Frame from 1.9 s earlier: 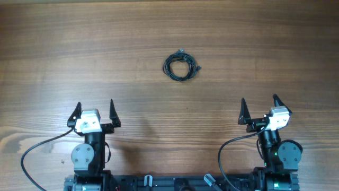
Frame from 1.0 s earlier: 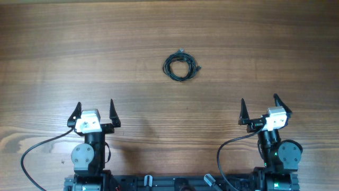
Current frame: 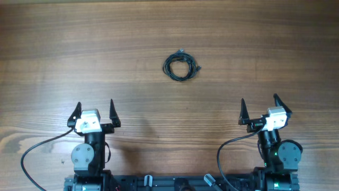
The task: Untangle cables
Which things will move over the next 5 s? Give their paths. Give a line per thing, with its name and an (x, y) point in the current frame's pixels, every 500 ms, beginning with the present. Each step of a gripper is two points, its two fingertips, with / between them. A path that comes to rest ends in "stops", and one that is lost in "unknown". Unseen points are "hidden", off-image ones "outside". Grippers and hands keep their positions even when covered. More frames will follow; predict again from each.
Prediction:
robot's left gripper: (81, 102)/(110, 100) (81, 102)/(110, 100) (81, 102)/(111, 100) (60, 106)/(97, 103) (36, 54)/(81, 55) (64, 13)/(101, 16) outside/(100, 1) (69, 37)/(102, 32) (82, 68)/(110, 68) (82, 71)/(113, 70) (86, 71)/(117, 70)

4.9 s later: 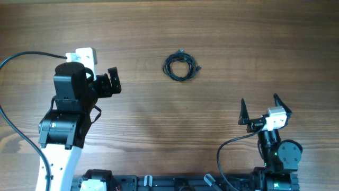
robot's left gripper: (85, 71)/(115, 69) (91, 73)/(121, 72) (99, 74)/(127, 74) (99, 74)/(127, 74) (99, 67)/(127, 67) (98, 66)/(127, 67) (105, 58)/(132, 61) (123, 52)/(147, 58) (131, 54)/(154, 61) (125, 58)/(149, 61) (131, 56)/(156, 62)
robot's right gripper: (243, 99)/(273, 94) (254, 101)/(286, 99) (268, 67)/(305, 66) (251, 51)/(282, 49) (260, 8)/(295, 3) (262, 16)/(295, 16) (265, 44)/(299, 46) (249, 57)/(277, 61) (236, 59)/(259, 63) (226, 69)/(248, 72) (226, 73)/(248, 72)

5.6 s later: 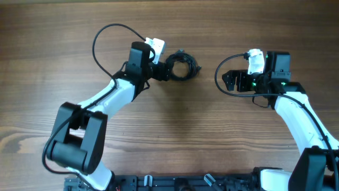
black cable bundle: (181, 66) (181, 66) (181, 67) (182, 68) (183, 68) (183, 68) (183, 68) (183, 68) (183, 69) (184, 70) (181, 74)
robot's left gripper: (154, 57)/(173, 65) (161, 59)/(176, 67) (164, 62)/(176, 70) (168, 65)/(174, 68) (168, 49)/(176, 54) (162, 54)/(177, 64) (162, 48)/(176, 57) (165, 59)/(177, 67) (169, 62)/(179, 70) (169, 63)/(177, 69) (172, 68)/(172, 68)
robot's right gripper: (223, 77)/(245, 75) (219, 78)/(238, 76) (216, 78)/(235, 77) stops

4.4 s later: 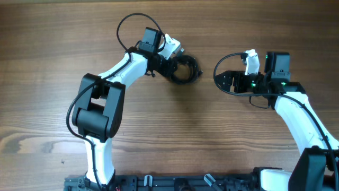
black cable bundle: (184, 69) (182, 74) (176, 71) (170, 70) (163, 71) (163, 71) (163, 71) (163, 71) (166, 69) (171, 66) (173, 61)
robot's left gripper: (170, 63)/(177, 69) (172, 67)/(173, 68) (172, 51)/(174, 51) (180, 46)/(182, 47) (163, 41)/(169, 44) (156, 55)/(163, 57) (175, 61)/(181, 65) (169, 66)/(176, 69) (170, 66)/(175, 69) (172, 67)/(172, 67) (173, 44)/(173, 44)
robot's right gripper: (216, 78)/(235, 78) (216, 77)/(235, 76) (215, 77)/(232, 76) (197, 77)/(209, 71) (195, 82)/(208, 79) (190, 83)/(204, 82) (203, 80)/(220, 83) (207, 74)/(224, 77) (207, 75)/(225, 78) (208, 74)/(227, 76) (214, 78)/(234, 81)

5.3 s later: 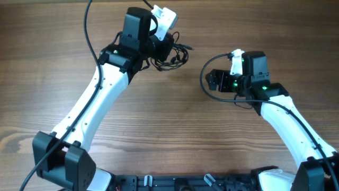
black cable bundle: (171, 55) (177, 53) (179, 56) (190, 57) (194, 60) (197, 62) (198, 63) (198, 59) (195, 60) (195, 65) (198, 69)
robot's left gripper: (171, 36)/(172, 36) (181, 36)/(181, 37) (179, 34)/(179, 34) (188, 40)/(188, 40) (181, 36)/(182, 36) (153, 33)/(166, 39) (171, 51)/(179, 56) (185, 52)/(190, 58) (188, 52)/(190, 54) (186, 56)/(187, 56) (187, 61)/(187, 61)
robot's right gripper: (207, 76)/(228, 77) (198, 66)/(215, 63) (190, 65)/(204, 59) (190, 63)/(201, 58) (203, 67)/(203, 67) (211, 67)/(212, 67) (205, 61)/(206, 61) (204, 61)/(205, 61) (202, 62)/(202, 62) (210, 69)/(210, 69) (218, 71)/(219, 72)

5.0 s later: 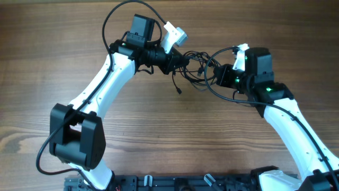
black cable bundle: (198, 69) (183, 63) (198, 67) (200, 68) (198, 68) (180, 61) (165, 51) (181, 52) (194, 56) (203, 57) (203, 55)
robot's left gripper: (187, 61)/(187, 61) (177, 55)/(177, 55) (193, 59)/(193, 60) (195, 61)/(196, 61) (197, 62)/(197, 62) (176, 53)/(176, 53) (158, 46)/(158, 46) (181, 44)/(181, 45) (199, 50)/(199, 51) (204, 52)/(204, 53) (207, 55)/(208, 56)
robot's right gripper: (218, 71)/(219, 72) (225, 68)/(241, 73) (206, 68)/(214, 68) (207, 64)/(214, 63) (211, 60)/(211, 60) (218, 68)/(218, 68) (241, 70)/(245, 72) (218, 68)/(225, 67) (211, 67)/(215, 65) (204, 62)/(210, 61) (209, 54)/(211, 54)

